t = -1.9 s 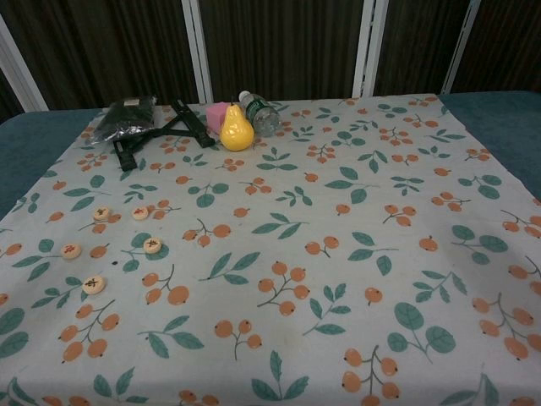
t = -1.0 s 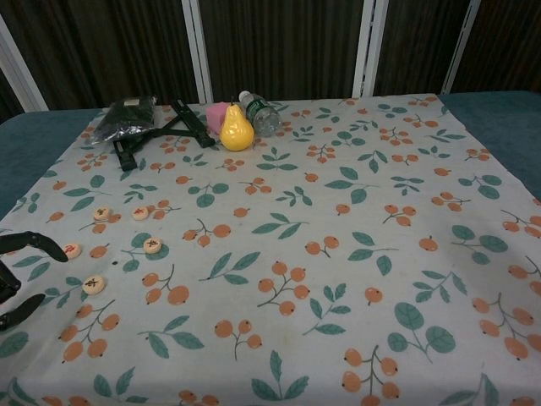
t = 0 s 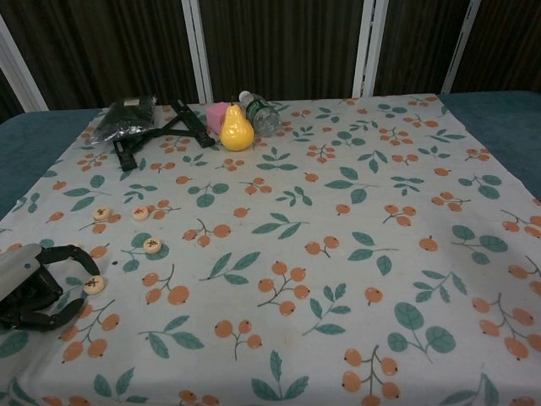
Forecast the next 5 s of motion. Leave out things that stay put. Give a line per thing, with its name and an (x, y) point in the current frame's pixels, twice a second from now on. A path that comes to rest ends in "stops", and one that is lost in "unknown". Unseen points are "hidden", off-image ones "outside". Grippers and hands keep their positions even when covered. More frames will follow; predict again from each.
wooden chess piece with black character: (94, 285) (90, 273) (79, 255) (63, 243) (68, 246) (68, 247) hidden hidden hidden hidden (68, 247)
wooden chess piece with black character: (152, 245) (152, 245) (152, 245) (152, 245) (152, 245) (152, 245) (152, 245) (152, 245) (152, 246) (150, 244) (100, 222)
robot's left hand: (53, 304) (61, 301) (46, 264) (34, 253) (39, 256) (39, 256) (82, 243) (131, 252) (134, 258) (133, 254) (80, 225)

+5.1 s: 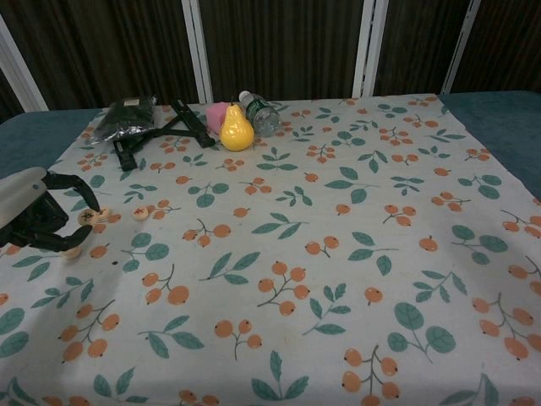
wooden chess piece with black character: (88, 217) (70, 238) (67, 241) stops
wooden chess piece with black character: (101, 214) (101, 214) (101, 214) (101, 214) (101, 214) (101, 214) (101, 214) (102, 214) (104, 206) (90, 192) (59, 219)
robot's left hand: (63, 227) (48, 245) (44, 247) (42, 250) (55, 204) (88, 191) (87, 211) (84, 218) (88, 211) (59, 192) (30, 226)

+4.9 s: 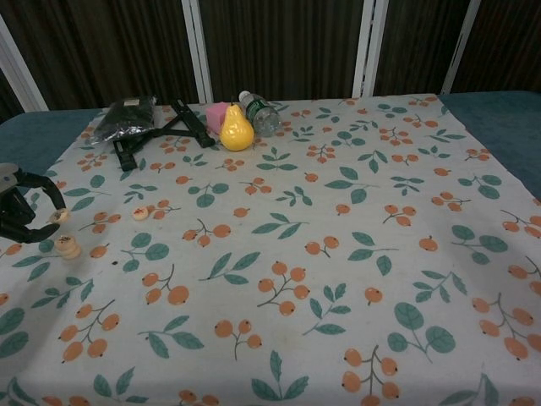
wooden chess piece with black character: (59, 217) (60, 228) (64, 237) (64, 238) (64, 238) (64, 238) hidden hidden (64, 238) stops
wooden chess piece with red character: (140, 213) (140, 213) (140, 213) (140, 213) (140, 213) (140, 213) (140, 213) (140, 213) (133, 200) (90, 208) (68, 221)
robot's left hand: (30, 222) (28, 236) (31, 242) (31, 221) (84, 189) (114, 206) (125, 215) (125, 218) (120, 193) (48, 208) (37, 226)

